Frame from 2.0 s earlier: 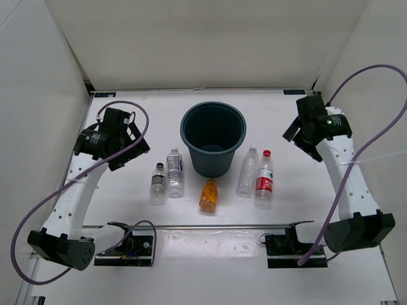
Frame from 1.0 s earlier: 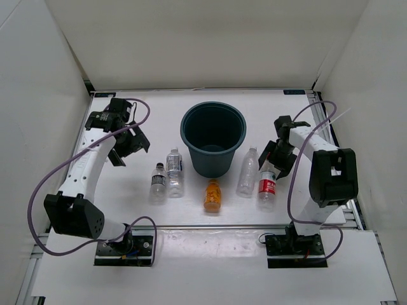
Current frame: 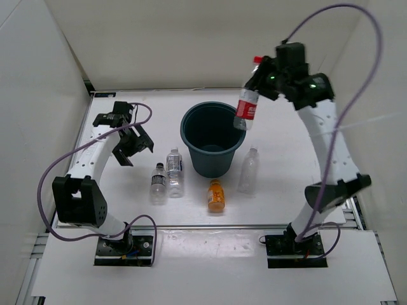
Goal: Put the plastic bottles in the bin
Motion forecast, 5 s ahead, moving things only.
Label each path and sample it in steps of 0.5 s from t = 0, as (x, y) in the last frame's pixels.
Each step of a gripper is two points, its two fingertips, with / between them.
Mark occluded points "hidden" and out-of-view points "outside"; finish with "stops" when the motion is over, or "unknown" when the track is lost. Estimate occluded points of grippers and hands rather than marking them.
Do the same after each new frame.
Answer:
red-label bottle with red cap: (249, 95) (208, 123) (209, 135) (209, 135) (209, 135) (208, 136) (206, 136) (206, 136) (206, 136) (206, 135) (208, 132)
small black-label bottle: (158, 184) (158, 184) (158, 184) (153, 181) (157, 99) (219, 137) (222, 141) stops
clear unlabelled bottle: (249, 172) (249, 172) (249, 172) (249, 172) (249, 172) (249, 172) (249, 172) (252, 172) (250, 146) (210, 127) (219, 129)
robot's left gripper: (133, 164)/(151, 152) (140, 175)/(158, 163) (148, 178)/(165, 169) (147, 177)/(161, 171) (149, 88)/(164, 81) (203, 108)/(224, 105) (134, 113)/(155, 102) (134, 169)/(152, 157) (138, 171)/(155, 158) (155, 170)/(173, 161) (167, 173)/(184, 168)
robot's right gripper: (247, 85)/(258, 90) (227, 90)/(251, 95) (233, 95)/(257, 100) (238, 98)/(262, 104) (253, 112)/(273, 124) (262, 133)/(279, 149) (245, 155)/(262, 169) (245, 174)/(255, 181) (263, 106)/(275, 115) (218, 110)/(241, 113) (231, 109)/(255, 112)

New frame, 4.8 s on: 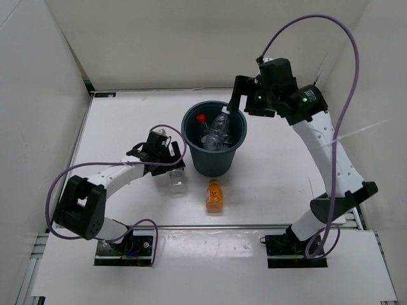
red-label bottle with red cap: (206, 134) (210, 129) (212, 128) hidden (213, 123) (213, 123) (212, 122) (211, 118) stops
clear unlabelled bottle: (218, 130) (222, 127) (224, 126) (224, 128) (225, 133) (226, 136) (225, 135) (224, 131) stops
clear bottle with blue-white label: (176, 172) (169, 163) (177, 111) (203, 110) (216, 125) (217, 124) (216, 122) (216, 118) stops
small orange bottle: (214, 196) (214, 196) (214, 196) (214, 196) (214, 196) (214, 196) (214, 196) (223, 199) (223, 169) (213, 140) (203, 111)
dark teal bin: (214, 138) (217, 134) (218, 132) (218, 132) (218, 132) (218, 132) (217, 130) (216, 127) stops
robot's left gripper: (165, 171)/(183, 165) (167, 176)/(182, 171) (153, 80)/(171, 71) (202, 111)/(220, 110) (181, 91)/(207, 86) (119, 141)/(142, 129) (109, 170)/(130, 155) (104, 178)/(124, 163) (108, 180)/(127, 164) (113, 174)/(133, 160) (114, 166)/(135, 152)
robot's right gripper: (228, 108)/(252, 110) (234, 111)/(259, 114) (243, 117)/(266, 124) (251, 122)/(273, 131) (252, 132)/(273, 141) (229, 184)/(247, 181) (206, 189)/(225, 184) (218, 203)/(230, 202) (219, 150)/(234, 148) (210, 116)/(234, 115) (260, 99)/(286, 107)

